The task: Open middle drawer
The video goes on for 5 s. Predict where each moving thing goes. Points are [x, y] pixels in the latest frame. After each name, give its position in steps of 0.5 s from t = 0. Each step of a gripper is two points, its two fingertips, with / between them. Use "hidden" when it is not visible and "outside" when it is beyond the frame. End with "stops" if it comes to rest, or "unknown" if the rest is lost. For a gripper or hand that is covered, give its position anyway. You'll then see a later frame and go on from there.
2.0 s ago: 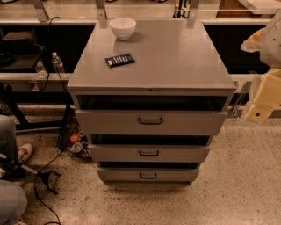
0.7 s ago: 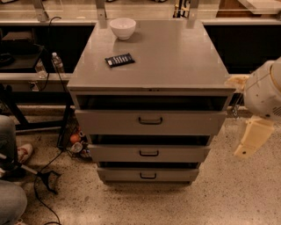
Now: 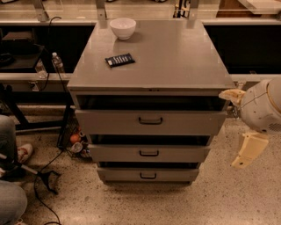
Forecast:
robot gripper: [220, 95]/[235, 166] [217, 112]/[234, 179] [215, 130]/[234, 192] [213, 138]/[232, 198] [213, 140]/[230, 198] [210, 144]/[225, 199] [201, 151]/[217, 199] [195, 153]/[210, 199] [189, 152]/[202, 196] [183, 148]/[194, 190] [180, 144]/[188, 184]

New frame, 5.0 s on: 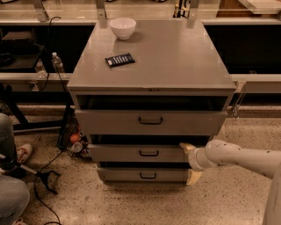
gray drawer with black handle: [149, 149] [149, 149] [149, 149] [149, 151] [149, 152] [149, 160] [150, 164] [150, 166] [150, 168] stops
robot gripper: [180, 144]/[188, 184] [178, 140]/[184, 179] [176, 138]/[181, 174] [176, 144]/[179, 170] [176, 150]/[178, 166] [179, 165]/[181, 176] [181, 174]/[183, 185] [186, 188]/[188, 198] [191, 202]/[194, 211] [194, 211]/[197, 220] [194, 212]/[196, 221]

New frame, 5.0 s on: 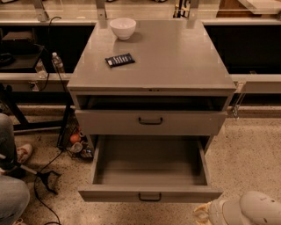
gray drawer with black handle: [150, 170] [150, 170] [150, 170] [150, 170] [150, 170] [150, 171] [150, 175] [150, 177] stops
robot gripper: [194, 212]/[196, 221] [191, 198]/[194, 213] [187, 184]/[192, 210] [186, 172]/[194, 216] [186, 174]/[192, 214] [189, 183]/[191, 208] [192, 192]/[193, 208] [194, 195]/[194, 210] [193, 197]/[193, 212] [193, 198]/[193, 213] [193, 196]/[197, 219]

